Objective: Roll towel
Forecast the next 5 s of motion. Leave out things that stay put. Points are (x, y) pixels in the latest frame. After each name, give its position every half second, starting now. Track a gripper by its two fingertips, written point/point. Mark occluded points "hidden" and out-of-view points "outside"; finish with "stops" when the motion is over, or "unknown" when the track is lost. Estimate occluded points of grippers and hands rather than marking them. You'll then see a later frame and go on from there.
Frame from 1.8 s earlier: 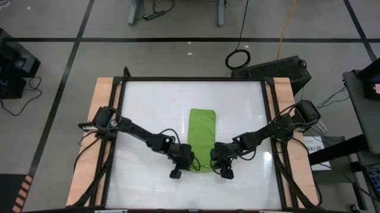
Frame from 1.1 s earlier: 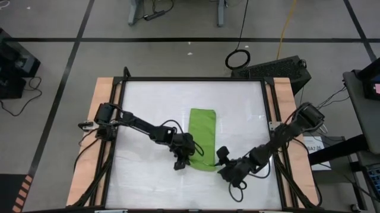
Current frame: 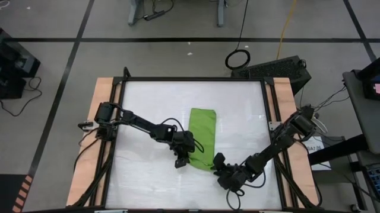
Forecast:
robot's left gripper: (189, 162)/(189, 162) (189, 163)/(189, 163) (186, 167)/(186, 169) (197, 159)/(196, 161) (206, 165)/(205, 167) (200, 163)/(199, 165) (193, 163)/(192, 165) (188, 164)/(187, 167) (188, 168)/(187, 171) (189, 168)/(186, 173) (191, 161)/(187, 167)

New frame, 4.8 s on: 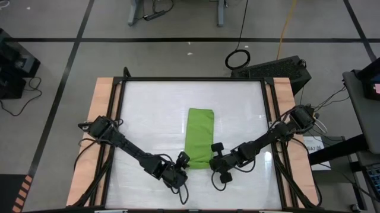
robot's left gripper: (190, 165)/(186, 171) (190, 156)/(187, 162) (187, 162)/(187, 162) (189, 170)/(189, 170) (190, 166)/(190, 166) (192, 165)/(192, 165) (188, 171)/(188, 171) (187, 170)/(187, 171) (192, 164)/(189, 170) (199, 174)/(195, 180) (200, 167)/(196, 173)
robot's right gripper: (212, 165)/(212, 165) (212, 166)/(212, 166) (213, 166)/(213, 166) (218, 172)/(217, 171) (217, 178)/(214, 172) (211, 168)/(210, 164) (210, 170)/(210, 170) (212, 171)/(212, 170) (214, 168)/(214, 168) stops

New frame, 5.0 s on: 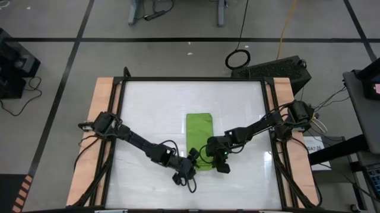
robot's left gripper: (200, 167)/(196, 173) (204, 157)/(201, 163) (200, 157)/(198, 163) (198, 155)/(196, 161) (197, 153)/(195, 159) (197, 154)/(195, 160) (195, 151)/(193, 157) (192, 145)/(191, 152) (190, 157)/(188, 163) (191, 155)/(189, 161) (190, 155)/(189, 158)
robot's right gripper: (212, 167)/(212, 167) (211, 167)/(211, 167) (211, 166)/(211, 165) (216, 167)/(213, 161) (214, 166)/(211, 162) (211, 161)/(209, 158) (209, 156)/(208, 156) (211, 162)/(211, 162) stops

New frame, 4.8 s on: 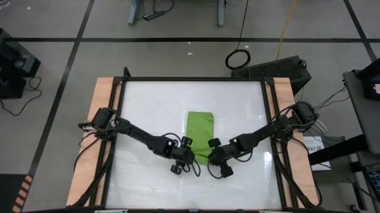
robot's left gripper: (191, 154)/(189, 160) (188, 158)/(188, 158) (188, 158)/(188, 158) (188, 158)/(188, 158) (187, 158)/(187, 159) (186, 163)/(186, 163) stops
robot's right gripper: (210, 163)/(210, 163) (209, 161)/(209, 161) (210, 164)/(209, 161) (196, 142)/(195, 137) (195, 138)/(195, 135) (196, 135)/(196, 134) (197, 136)/(197, 135) (209, 139)/(208, 133) (217, 162)/(215, 155) (213, 168)/(211, 159) (211, 164)/(211, 161)

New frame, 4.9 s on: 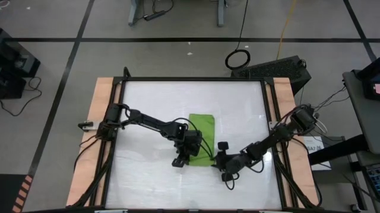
green towel: (202, 140) (204, 141) (206, 144) (208, 147) (208, 146) (207, 147) (211, 149) (215, 154) (216, 155) (214, 155) (210, 145)
robot's left gripper: (188, 164)/(188, 164) (194, 157)/(191, 162) (196, 155)/(193, 163) (194, 151)/(190, 158) (193, 159)/(190, 166) (192, 160)/(189, 168) (194, 163)/(191, 169) (194, 164)/(194, 166) (192, 167)/(192, 168) (192, 168)/(192, 168) (192, 163)/(192, 164)
robot's right gripper: (211, 164)/(211, 159) (211, 166)/(211, 166) (212, 164)/(212, 164) (211, 171)/(211, 171) (212, 169)/(212, 169) (213, 170)/(213, 170) (212, 171)/(212, 171) (214, 182)/(214, 180) (216, 179)/(217, 174) (219, 157)/(220, 155) (215, 141)/(215, 140)

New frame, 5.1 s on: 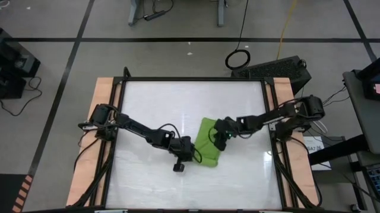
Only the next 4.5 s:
robot's left gripper: (192, 161)/(192, 161) (195, 155)/(195, 156) (194, 157)/(194, 157) (192, 159)/(192, 160) (193, 158)/(193, 159) (193, 159)/(193, 159) (195, 156)/(194, 161) (196, 153)/(193, 159) (200, 150)/(197, 156) (199, 155)/(195, 161)
robot's right gripper: (214, 137)/(215, 136) (208, 129)/(208, 128) (208, 148)/(206, 141) (216, 165)/(215, 157) (214, 165)/(214, 156) (214, 162)/(215, 157) (216, 167)/(216, 167) (216, 161)/(216, 160) (217, 164)/(218, 164) (219, 166)/(219, 166)

